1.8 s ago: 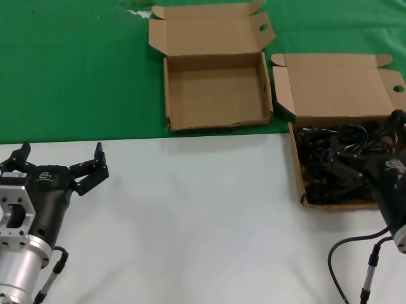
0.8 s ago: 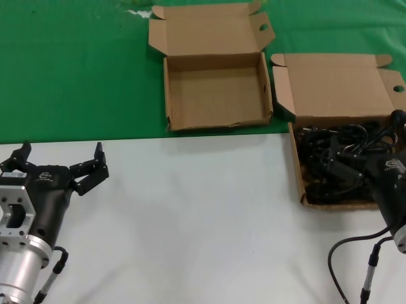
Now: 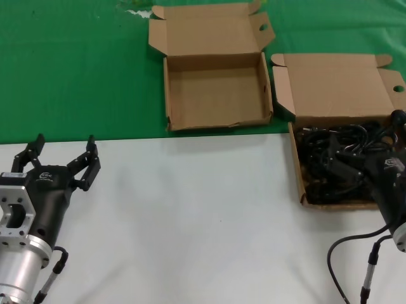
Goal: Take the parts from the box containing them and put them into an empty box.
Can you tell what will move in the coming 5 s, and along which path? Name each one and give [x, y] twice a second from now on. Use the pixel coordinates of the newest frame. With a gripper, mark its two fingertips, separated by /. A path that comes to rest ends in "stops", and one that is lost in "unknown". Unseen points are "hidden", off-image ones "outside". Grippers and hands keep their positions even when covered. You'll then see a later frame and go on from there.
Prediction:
bundled black power cord: [347, 146] [347, 146] [347, 146] [347, 146] [347, 146] [347, 146] [347, 145] [347, 140] [348, 136] [353, 116] [331, 87]
robot's left gripper: [27, 143]/[79, 143] [42, 139]/[67, 139] [50, 138]/[60, 138] stops
robot's right gripper: [319, 136]/[384, 126] [312, 139]/[373, 116] [318, 143]/[358, 93] [336, 166]/[333, 102] [356, 151]/[337, 96] [369, 160]/[346, 107] [358, 161]/[340, 115] [351, 153]/[340, 126] [350, 147]/[345, 133] [353, 118]/[350, 110] [336, 91]/[333, 81]

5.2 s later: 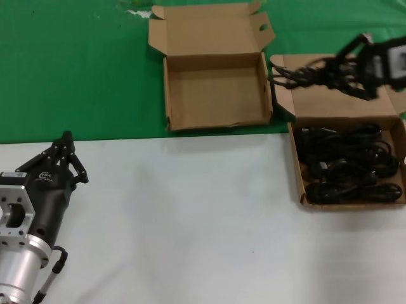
bundled black power cord: [314, 75] [237, 63] [209, 71] [210, 80] [211, 91] [214, 103] [215, 103] stops
robot's right gripper: [310, 82]/[308, 72] [236, 70]/[234, 61] [205, 78]/[202, 69] [203, 88]/[200, 79] [201, 95]/[198, 86] [202, 101]/[196, 80] [207, 95]/[199, 57] [221, 71]/[229, 13] [237, 51]/outside [230, 76]/[261, 22] [234, 98]/[275, 54]

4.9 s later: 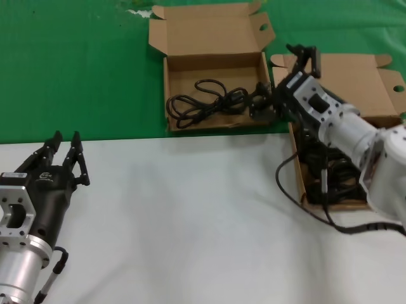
robot's left gripper: [49, 138]/[61, 138] [39, 139]/[70, 140] [25, 143]/[81, 144] [17, 147]/[86, 147] stops
robot's right gripper: [232, 94]/[272, 48] [247, 111]/[296, 76] [275, 125]/[332, 102] [313, 135]/[377, 124] [318, 136]/[383, 127] stops

